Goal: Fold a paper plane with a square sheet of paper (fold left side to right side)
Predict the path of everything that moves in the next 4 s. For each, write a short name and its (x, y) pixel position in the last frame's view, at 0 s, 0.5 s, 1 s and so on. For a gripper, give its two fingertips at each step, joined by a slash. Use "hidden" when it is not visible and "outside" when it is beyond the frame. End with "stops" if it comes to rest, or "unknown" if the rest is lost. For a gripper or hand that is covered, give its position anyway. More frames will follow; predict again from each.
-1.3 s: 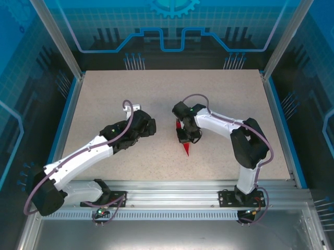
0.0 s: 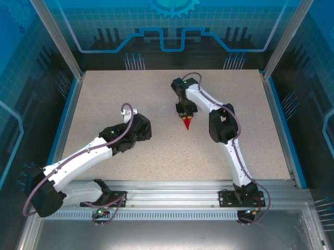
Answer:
robot's left gripper: (125, 129)/(145, 128) (124, 130)/(145, 129) (125, 129)/(145, 128) (107, 127)/(126, 119) (97, 125)/(114, 116) (98, 123)/(117, 119) (105, 117)/(124, 116) stops
robot's right gripper: (185, 119)/(187, 118) (184, 119)/(189, 119) (183, 117)/(192, 116) (193, 107)/(206, 104) (220, 119)/(240, 118) (221, 121)/(239, 120) (214, 119)/(231, 116) stops

